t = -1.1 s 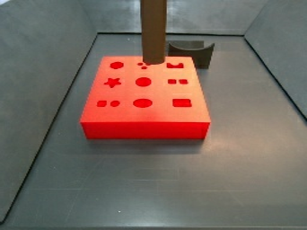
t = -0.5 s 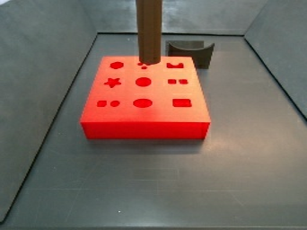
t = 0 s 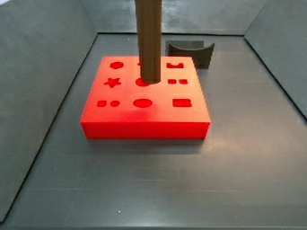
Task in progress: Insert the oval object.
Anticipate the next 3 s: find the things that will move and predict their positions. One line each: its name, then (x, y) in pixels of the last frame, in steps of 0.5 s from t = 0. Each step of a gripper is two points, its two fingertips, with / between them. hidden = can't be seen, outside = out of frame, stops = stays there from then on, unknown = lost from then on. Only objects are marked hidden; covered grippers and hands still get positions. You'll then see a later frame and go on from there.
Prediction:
brown oval peg: (149, 35) (146, 49) (144, 57) (141, 64) (140, 73) (143, 86) (147, 90)
gripper: outside (159, 18)/(132, 18) (156, 31)/(130, 30) (154, 36)/(129, 35) (151, 47)/(127, 46) (158, 72)/(135, 72) (158, 72)/(135, 72)

